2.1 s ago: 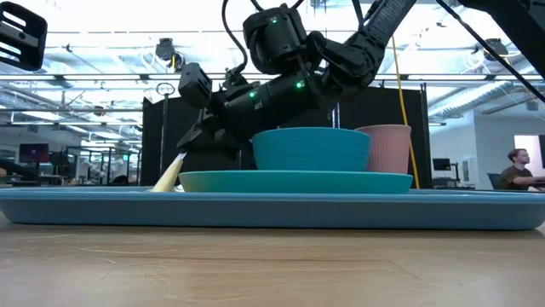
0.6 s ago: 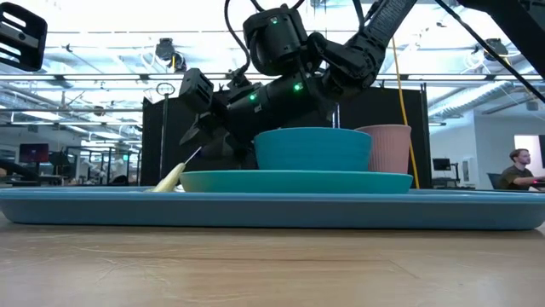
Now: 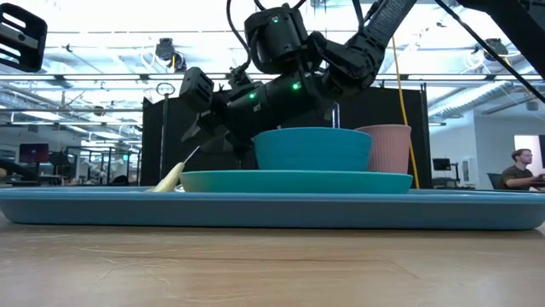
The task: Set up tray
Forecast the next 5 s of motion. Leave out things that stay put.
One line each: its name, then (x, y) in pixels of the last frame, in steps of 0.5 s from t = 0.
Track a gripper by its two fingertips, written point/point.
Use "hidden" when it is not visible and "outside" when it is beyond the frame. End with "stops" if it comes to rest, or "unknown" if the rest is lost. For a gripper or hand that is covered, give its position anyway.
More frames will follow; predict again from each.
cream-handled knife: (175, 172) (166, 187) (162, 193) stops
robot's left gripper: outside outside outside outside (11, 1)/outside (33, 13)/(23, 7) (68, 32)/(62, 27) (109, 74)/(105, 71) (128, 126)/(118, 129) (143, 131)/(126, 142) (155, 167)/(137, 181)
robot's right gripper: (187, 148)/(199, 157) (187, 142)/(198, 149) (192, 125)/(198, 129) (185, 130)/(190, 137) (149, 126)/(156, 130) (160, 120)/(167, 127) (151, 80)/(159, 85) (137, 6)/(149, 15) outside (167, 29)/(179, 36) (207, 27)/(216, 36)

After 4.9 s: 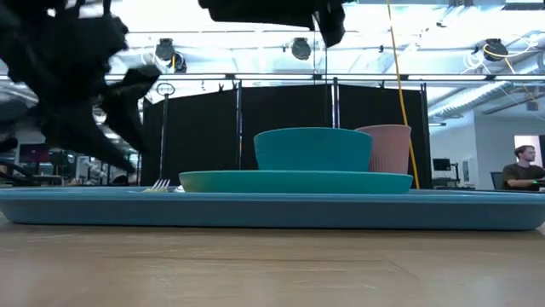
cream-handled knife: (162, 193) (167, 193) (171, 193) (172, 193) (172, 193) (172, 193) (172, 193) hidden hidden hidden (192, 193)
orange-handled fork: (152, 193) (156, 193) (160, 193) (161, 193) (161, 193) (160, 193) (158, 193) (166, 193) (153, 193) stops
yellow-handled spoon: (177, 191) (183, 191) (186, 191) (187, 191) (187, 191) (187, 191) (187, 191) (199, 190) (197, 189) stops
blue tray: (275, 209) (281, 208) (286, 208) (287, 208) (287, 208) (287, 208) (287, 208) (301, 208) stops
teal plate: (295, 182) (300, 182) (304, 182) (305, 182) (305, 182) (305, 182) (305, 182) (322, 183) stops
teal bowl: (313, 153) (317, 154) (320, 154) (320, 154) (320, 154) (320, 154) (320, 154) (334, 155) stops
pink ribbed cup: (382, 157) (385, 158) (386, 158) (387, 158) (387, 158) (387, 158) (387, 158) (394, 158) stops
robot's left gripper: (155, 157)/(138, 169) (159, 184)/(141, 200) (172, 168)/(156, 184) (172, 175)/(153, 189) (174, 181)/(154, 194) (176, 185)/(156, 198) (179, 189)/(158, 201) (181, 216)/(159, 229) (172, 220)/(165, 224) (181, 213)/(175, 216) (188, 198)/(188, 198)
robot's right gripper: (197, 29)/(206, 37) (246, 31)/(252, 41) (252, 36)/(256, 47) (252, 38)/(257, 49) (252, 39)/(257, 49) (251, 42)/(256, 52) (251, 45)/(256, 55) (255, 60)/(260, 69) (254, 61)/(260, 70) (255, 63)/(260, 72) (255, 66)/(260, 75)

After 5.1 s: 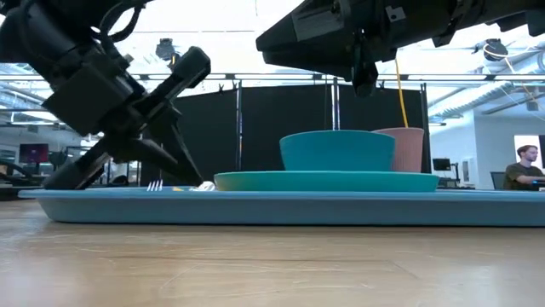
cream-handled knife: (192, 193) (181, 193) (181, 193) (181, 193) (181, 193) (181, 193) (187, 191) hidden hidden hidden (188, 191)
orange-handled fork: (149, 193) (139, 193) (139, 193) (139, 193) (139, 193) (139, 193) (139, 193) hidden (138, 193) stops
yellow-handled spoon: (194, 188) (182, 189) (181, 189) (181, 189) (181, 189) (181, 189) (177, 188) (181, 188) (181, 188) (181, 188) (177, 188)
blue tray: (305, 208) (283, 209) stops
teal plate: (326, 183) (309, 183) (307, 183) (307, 183) (307, 183) (307, 183) (307, 183) (312, 183) stops
teal bowl: (337, 155) (326, 154) stops
robot's left gripper: (191, 192)/(191, 192) (190, 174)/(190, 175) (179, 106)/(173, 107) (174, 117)/(161, 115) (168, 164)/(131, 164) (171, 190)/(144, 195) (185, 177)/(161, 181) (183, 203)/(159, 205) (183, 197)/(167, 200) (176, 198)/(166, 199) (181, 206)/(159, 209)
robot's right gripper: (255, 66)/(260, 75) (255, 71)/(260, 80) (244, 74)/(248, 83) (230, 82)/(233, 90) (227, 84)/(230, 90) (226, 81)/(230, 88) (227, 84)/(231, 90) stops

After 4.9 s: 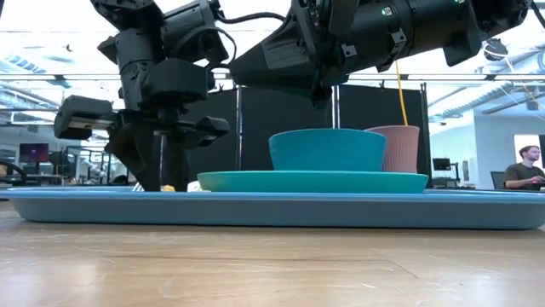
cream-handled knife: (187, 192) (192, 189) (190, 189) (184, 189) (177, 191) (172, 193) (172, 193) (172, 193) (170, 193) (167, 193) (153, 190)
yellow-handled spoon: (181, 188) (159, 188) (159, 188) (156, 188) (167, 188) (176, 188) stops
robot's left gripper: (183, 199)/(159, 202) (177, 209)/(167, 210) (168, 210)/(155, 211) (164, 211)/(148, 213) (169, 191)/(153, 194) (171, 189)/(154, 193) (168, 199)/(151, 203) (171, 201)/(155, 205) (168, 202)/(160, 204) (160, 198)/(152, 201) (150, 193)/(141, 195)
robot's right gripper: (228, 88)/(232, 94) (228, 88)/(232, 94) (228, 88)/(232, 94) (228, 88)/(232, 94) (231, 91)/(234, 97) (239, 86)/(242, 93) stops

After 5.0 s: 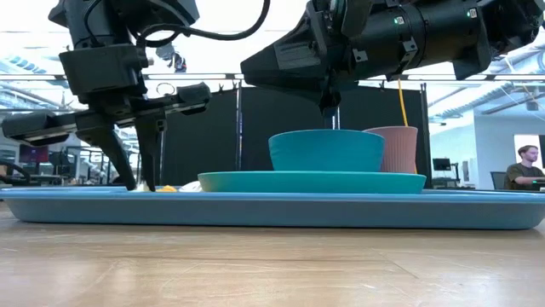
cream-handled knife: (153, 190) (158, 184) (160, 191) (169, 190) (166, 187) (177, 189) (181, 191) stops
robot's left gripper: (150, 193)/(141, 195) (158, 191)/(150, 193) (163, 196)/(156, 198) (180, 195)/(170, 198) (186, 193)/(175, 197) (188, 191)/(174, 197) (197, 150)/(187, 157) (178, 138)/(178, 138) (179, 150)/(183, 148) (133, 177)/(139, 175) (127, 178)/(136, 175)
robot's right gripper: (239, 86)/(242, 93) (239, 86)/(242, 93) (239, 84)/(242, 92) (239, 86)/(242, 94) (240, 87)/(243, 94) (240, 88)/(243, 95) (239, 83)/(241, 91) (242, 71)/(244, 80) (244, 68)/(244, 78) (241, 69)/(242, 78) (239, 60)/(240, 69)

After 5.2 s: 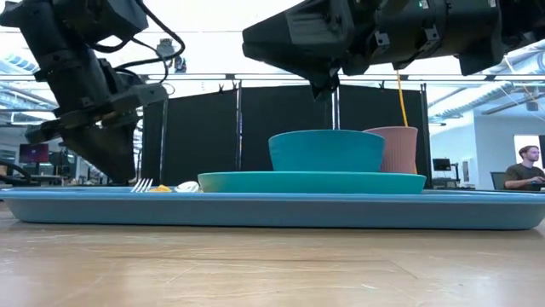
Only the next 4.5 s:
cream-handled knife: (182, 193) (182, 193) (182, 193) (182, 193) (176, 190) (162, 189) (158, 189) (158, 189) (157, 190) (154, 190)
orange-handled fork: (133, 193) (133, 193) (133, 193) (133, 193) (133, 191) (98, 186) (89, 184) (88, 183) (83, 183) (76, 183)
blue tray: (276, 209) (276, 209) (276, 209) (276, 209) (276, 209) (270, 210) (269, 210) (269, 210) (267, 210) (264, 211)
teal plate: (312, 183) (312, 183) (312, 183) (312, 183) (312, 183) (306, 183) (304, 183) (304, 183) (302, 183) (299, 183)
robot's left gripper: (125, 181)/(134, 178) (104, 192)/(114, 190) (112, 194)/(122, 193) (109, 207)/(119, 207) (115, 206)/(117, 206) (118, 201)/(119, 201) (122, 193)/(123, 193) (118, 195)/(119, 195) (109, 196)/(112, 196) (103, 197)/(105, 198)
robot's right gripper: (239, 60)/(240, 69) (239, 58)/(240, 67) (240, 60)/(240, 68) (240, 64)/(241, 73) (240, 64)/(241, 73) (240, 65)/(241, 74) (241, 71)/(242, 79) stops

